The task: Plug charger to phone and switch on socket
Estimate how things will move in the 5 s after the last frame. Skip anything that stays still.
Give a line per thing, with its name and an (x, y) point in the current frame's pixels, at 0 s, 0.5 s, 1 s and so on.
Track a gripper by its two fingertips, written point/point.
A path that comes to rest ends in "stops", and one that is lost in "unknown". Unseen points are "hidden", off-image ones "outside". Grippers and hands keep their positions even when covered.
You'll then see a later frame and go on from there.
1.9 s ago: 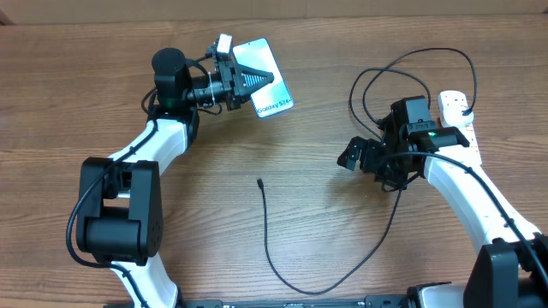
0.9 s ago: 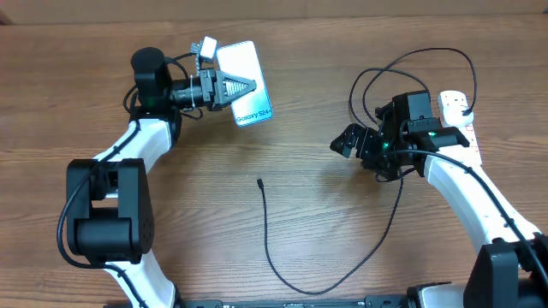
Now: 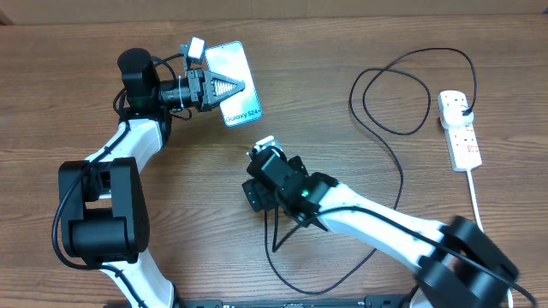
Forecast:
Galaxy smartphone: (234, 84) (234, 84) (234, 84) (234, 84) (234, 84) (234, 83) (244, 84) (254, 85) stops
black charger cable plug: hidden hidden hidden hidden hidden hidden (285, 156) (270, 152) (267, 141) (272, 132) (277, 126)
robot's left gripper: (244, 86)/(244, 85) (244, 86)/(244, 86) (244, 86)/(244, 86) (244, 86)/(244, 86) (244, 86)/(244, 86) (243, 84)/(243, 84) (257, 85)/(257, 85) (264, 85)/(264, 85) stops
robot's right gripper: (253, 188)/(285, 171) (250, 198)/(271, 188) (255, 198)/(273, 190) (260, 194)/(270, 190) (264, 195)/(264, 195) (285, 164)/(285, 164) (292, 166)/(292, 166) (275, 167)/(275, 167) (271, 148)/(271, 148) (282, 137)/(282, 137) (279, 139)/(279, 139)

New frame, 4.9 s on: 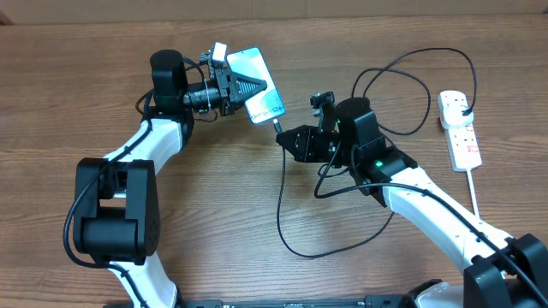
Galaxy smartphone: (256, 86) (258, 86) (259, 86) (260, 86) (263, 86) (266, 87) (268, 90) (269, 92) (270, 95) stops
black charger cable plug: (277, 126) (276, 126) (276, 126) (278, 125) (279, 127) (279, 130) (278, 134) (277, 137) (277, 139) stops
robot's left gripper: (265, 85)/(265, 85) (265, 84)/(265, 84) (268, 85)/(268, 85) (269, 85)/(269, 85) (272, 86)/(272, 86) (277, 90)/(277, 90) (279, 93)/(279, 93) (281, 98)/(281, 98) stops
robot's right gripper: (281, 138)/(281, 138) (278, 138)/(278, 138) (280, 138)/(280, 138) (281, 136)/(281, 136) (282, 136)/(282, 136) (281, 140)/(281, 140) (279, 143)/(279, 143) (278, 149)/(278, 149) stops

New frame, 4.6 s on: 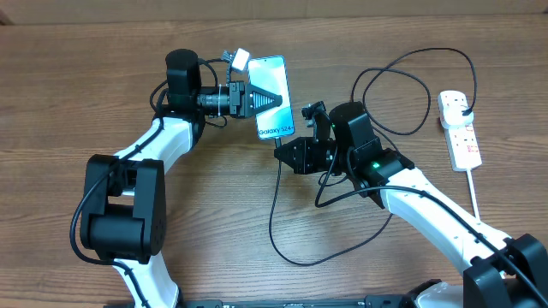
Galaxy smartphone: (271, 98) (271, 97) (269, 92) (262, 110) (251, 130) (247, 140) (253, 140) stops
black charger cable plug: (277, 142) (279, 141) (280, 136) (275, 149) (262, 165) (258, 173) (263, 173) stops
robot's left gripper: (282, 101)/(282, 101) (282, 101)/(282, 101) (279, 94)/(279, 94) (272, 111)/(272, 111) (251, 135)/(253, 134) (241, 145)/(249, 141) (232, 147)/(260, 132) (221, 124)/(249, 114) (215, 118)/(246, 114) stops
robot's right gripper: (279, 151)/(279, 151) (280, 151)/(280, 151) (280, 151)/(295, 150) (283, 157)/(311, 151) (285, 160)/(315, 153) (286, 162)/(315, 154) (299, 158)/(333, 154) (449, 82)/(485, 108) (508, 95)/(525, 126) (496, 123)/(496, 123) (475, 125)/(475, 125)

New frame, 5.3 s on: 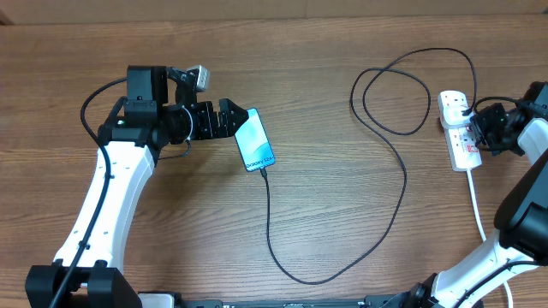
robot's left gripper: (215, 119)/(246, 115) (215, 119)/(246, 115) (215, 119)/(246, 115) (215, 120)/(246, 116) (216, 120)/(247, 116) (211, 109)/(245, 113) (177, 118)/(223, 132) (178, 118)/(223, 130) (188, 120)/(229, 126) (161, 128)/(209, 136) (114, 170)/(171, 172)
robot's right gripper: (473, 127)/(473, 127) (469, 128)/(469, 128) (466, 129)/(466, 129) (464, 136)/(464, 136) (510, 105)/(510, 105) (407, 99)/(407, 99) (363, 136)/(384, 130) (351, 138)/(395, 127) stops

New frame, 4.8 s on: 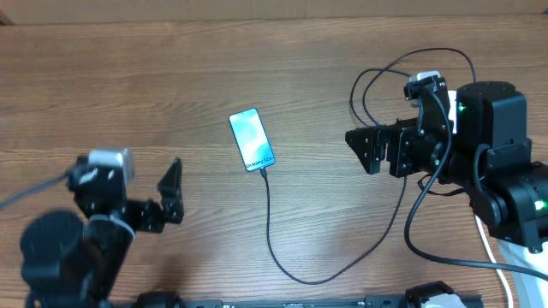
robot's left gripper: (119, 155)/(178, 161) (126, 171)/(176, 171) (134, 171)/(178, 171) (144, 183)/(183, 178) stops
robot's right gripper: (351, 138)/(395, 127) (351, 138)/(395, 127) (351, 138)/(395, 127) (351, 138)/(395, 127) (351, 138)/(395, 127) (353, 134)/(398, 123) (359, 146)/(405, 126) (359, 184)/(401, 165) (368, 181)/(415, 161) (361, 186)/(404, 170) (360, 187)/(402, 170)

